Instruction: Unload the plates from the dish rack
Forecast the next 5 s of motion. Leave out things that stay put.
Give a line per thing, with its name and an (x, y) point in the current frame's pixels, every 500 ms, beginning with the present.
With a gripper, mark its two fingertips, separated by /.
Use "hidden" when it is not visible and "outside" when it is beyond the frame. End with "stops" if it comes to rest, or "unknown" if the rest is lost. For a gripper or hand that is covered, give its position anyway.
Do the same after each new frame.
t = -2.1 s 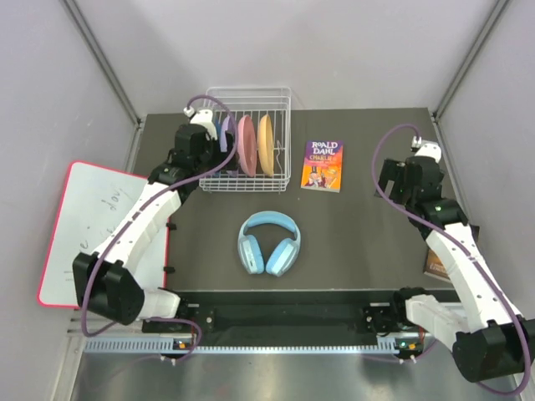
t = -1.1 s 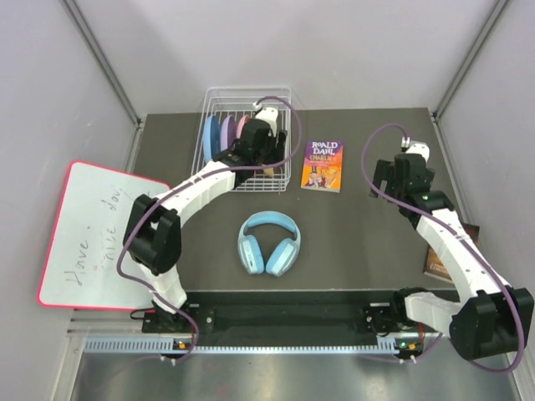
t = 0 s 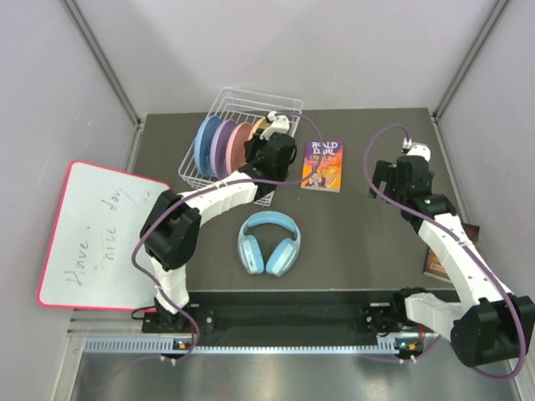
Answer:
yellow plate: (258, 150) (263, 133) (269, 119) (295, 148) (307, 167) (312, 162) (350, 165) (376, 193) (373, 198) stops
robot's left gripper: (247, 143)/(248, 143) (244, 130)/(244, 130) (247, 118)/(248, 118) (267, 143)/(268, 143) (277, 161)/(278, 161) (272, 162)/(277, 162) (253, 156)/(283, 158) (212, 147)/(242, 145) (216, 147)/(244, 146) (221, 147)/(241, 147) (228, 152)/(231, 152)
robot's right gripper: (374, 187)/(406, 193) (369, 189)/(399, 196) (359, 183)/(388, 189) (334, 168)/(357, 172) (325, 175)/(343, 179) (330, 171)/(330, 171) (401, 178)/(401, 178) (401, 211)/(402, 211) (397, 208)/(404, 213) (401, 203)/(414, 211) (403, 201)/(417, 210)

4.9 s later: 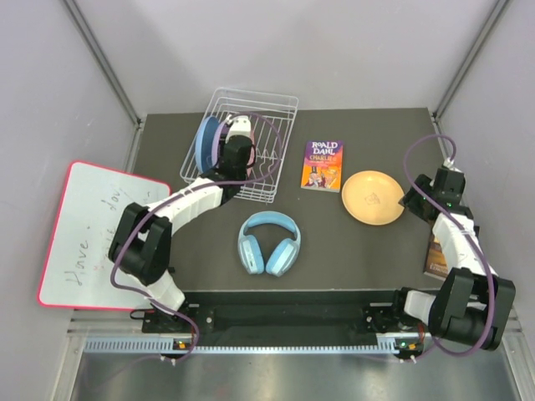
pink plate: (244, 151) (242, 152) (239, 136) (256, 128) (301, 163) (322, 173) (368, 178) (377, 190) (372, 197) stops
robot's left gripper: (228, 151)/(236, 152) (226, 152)/(227, 152) (228, 138)/(229, 138) (235, 123)/(236, 123) (274, 164)/(275, 164) (278, 170)/(284, 170) (244, 158)/(274, 161) (219, 147)/(249, 149) (214, 146)/(244, 147) (207, 145)/(236, 145) (197, 145)/(219, 144)
robot's right gripper: (403, 201)/(417, 210) (400, 199)/(421, 212) (399, 195)/(423, 210) (365, 183)/(388, 192) (335, 173)/(353, 177) (335, 177)/(335, 177) (402, 186)/(402, 186) (403, 207)/(403, 207) (395, 210)/(399, 212) (396, 198)/(416, 212) (403, 190)/(425, 204)

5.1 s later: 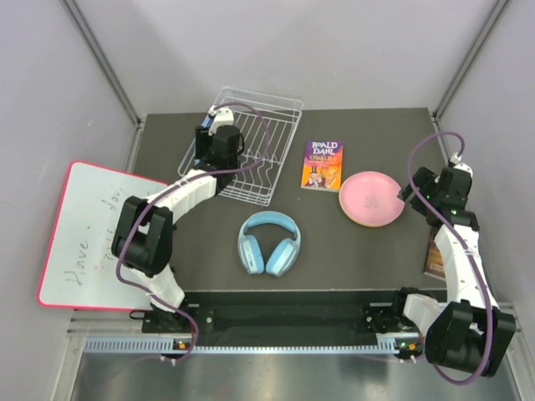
purple plate: hidden hidden hidden hidden (225, 148) (228, 145) (223, 127) (283, 132) (306, 161) (309, 167) (336, 172)
robot's left gripper: (198, 144)/(217, 143) (196, 144)/(219, 142) (200, 143)/(222, 140) (208, 147)/(222, 146) (211, 149)/(211, 149) (212, 147)/(213, 147) (209, 135)/(210, 135) (251, 132)/(252, 132) (274, 161)/(275, 161) (277, 167)/(277, 167) (264, 165)/(290, 169)
robot's right gripper: (403, 191)/(424, 205) (400, 192)/(421, 206) (396, 196)/(417, 209) (396, 196)/(416, 209) (395, 197)/(416, 210) (396, 196)/(418, 209) (395, 195)/(417, 207) (373, 183)/(392, 191) (333, 182)/(348, 186) (328, 180)/(330, 180) (357, 179)/(357, 179)

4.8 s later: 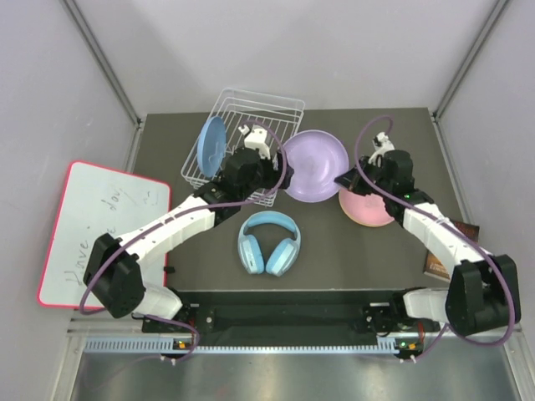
purple plate: (314, 166) (380, 184) (374, 196) stops
blue plate: (211, 146) (211, 146) hidden hidden (213, 143) (209, 126) (256, 122) (302, 160) (311, 171) (347, 165) (365, 183)
robot's left gripper: (268, 167)/(293, 170) (217, 149)/(247, 148) (196, 152)/(224, 148) (197, 153)/(220, 150) (198, 152)/(199, 152) (189, 141)/(191, 141) (229, 132)/(231, 132) (274, 167)/(276, 167) (280, 178)/(282, 178) (271, 179)/(296, 182) (234, 173)/(263, 174)
robot's right gripper: (339, 178)/(340, 179) (401, 203)/(401, 204) (391, 208)/(399, 214) (395, 191)/(415, 204) (397, 190)/(419, 202) (397, 191)/(418, 203) (374, 184)/(393, 194) (336, 182)/(355, 187) (333, 178)/(334, 179) (371, 180)/(372, 180) (401, 208)/(401, 208)

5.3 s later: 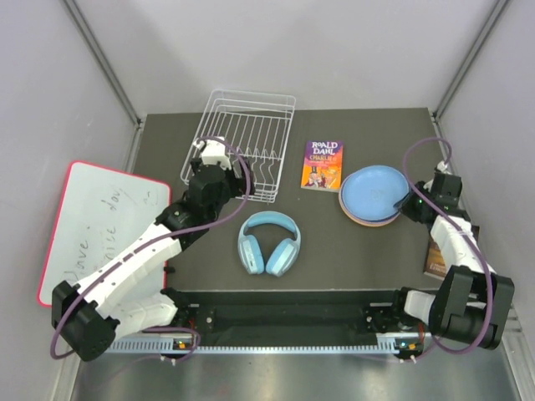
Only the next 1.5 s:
robot's left gripper: (221, 172)/(252, 172) (215, 172)/(246, 171) (209, 176)/(240, 175) (204, 177)/(235, 176)
robot's right gripper: (397, 205)/(400, 208) (395, 200)/(413, 212) (402, 186)/(424, 194) (396, 183)/(424, 189)

